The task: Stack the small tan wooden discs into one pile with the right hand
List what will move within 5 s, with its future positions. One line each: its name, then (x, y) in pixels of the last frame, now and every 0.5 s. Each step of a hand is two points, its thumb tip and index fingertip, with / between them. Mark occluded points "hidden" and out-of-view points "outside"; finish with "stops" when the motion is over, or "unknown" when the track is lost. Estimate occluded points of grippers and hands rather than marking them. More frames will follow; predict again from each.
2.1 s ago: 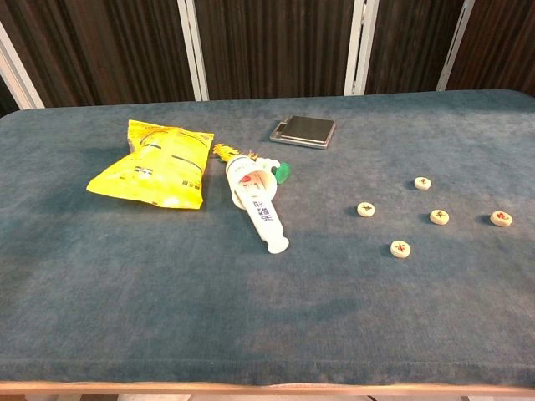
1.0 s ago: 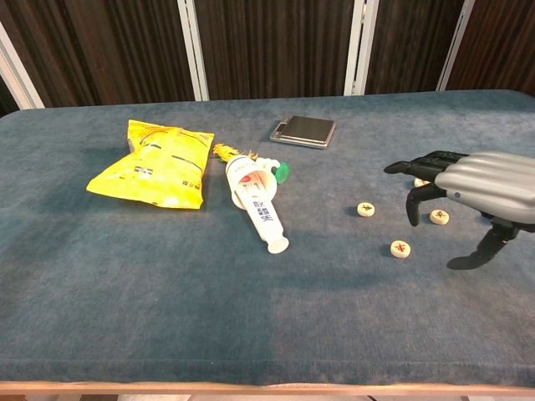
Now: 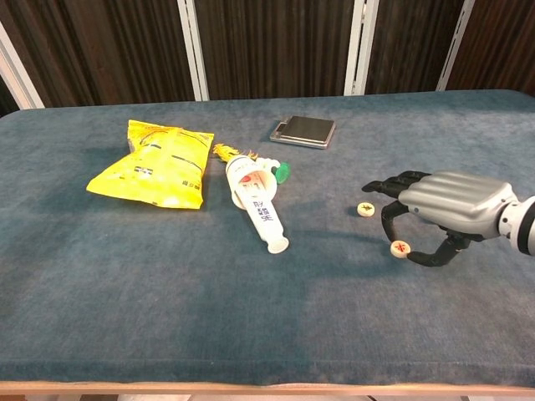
tan wooden disc with red character: (400, 249) (395, 230) (374, 208) (367, 203) stops
right hand: (408, 256)/(394, 241) (400, 239)/(388, 223) (377, 216)/(368, 201) (371, 209)/(363, 195) (371, 211)/(360, 195) (378, 214)/(363, 196) (386, 217)/(371, 198) (407, 217)/(389, 196) (443, 220)/(424, 199) (446, 226)/(433, 210) (435, 224)/(426, 211)

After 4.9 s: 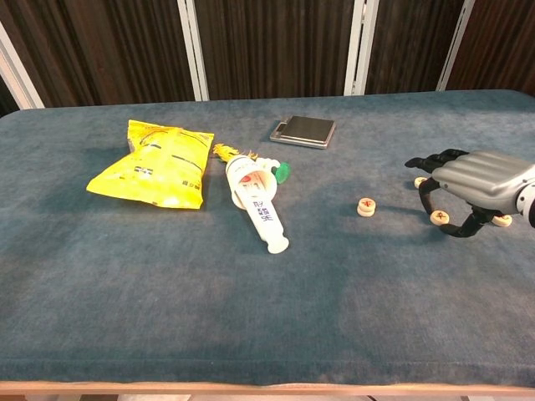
tan wooden disc with dark character: (440, 218) (400, 195) (374, 194) (369, 199) stops
tan wooden disc with red character: (501, 219) (501, 219) hidden hidden hidden (501, 219) (501, 219) (501, 219) (500, 218) (469, 198) (393, 178)
right hand: (441, 227)/(431, 214) (400, 204)/(393, 191) (375, 203)/(368, 190) (369, 207)/(361, 193) (377, 207)/(364, 189) (430, 208)/(411, 185) (499, 223)/(479, 203) (513, 225)/(499, 208) (504, 227)/(494, 213) (473, 207)/(464, 192) (396, 185)/(389, 172)

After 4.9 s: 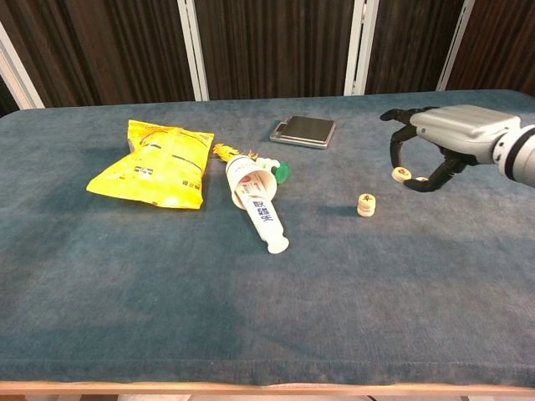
tan wooden disc with red character: (401, 175) (369, 186) (369, 191) (368, 194) stops
tan wooden disc with dark character: (422, 183) (422, 183) (422, 183) (422, 183) (422, 183) (422, 183) (422, 183) (423, 185) (419, 183) (401, 178) (381, 180)
right hand: (405, 182)/(397, 169) (371, 194)/(365, 180) (371, 199)/(365, 184) (373, 199)/(364, 183) (397, 189)/(385, 171) (427, 182)/(417, 166) (426, 190)/(418, 176) (425, 193)/(419, 179) (419, 191)/(414, 177) (401, 186)/(396, 172) (382, 189)/(375, 174)

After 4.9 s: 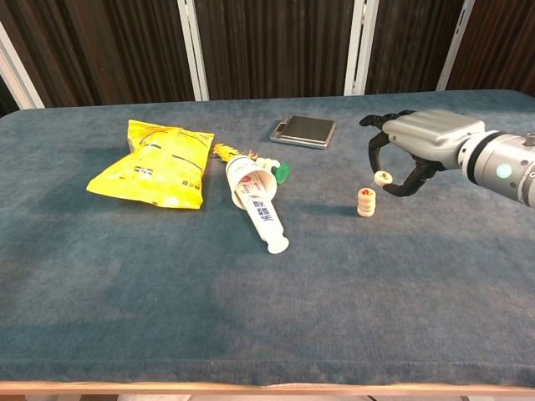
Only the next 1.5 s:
tan wooden disc with dark character: (383, 178) (373, 186) (366, 189) (365, 189)
right hand: (384, 187)/(377, 173) (374, 194)/(368, 180) (369, 197)/(354, 176) (400, 188)/(370, 138)

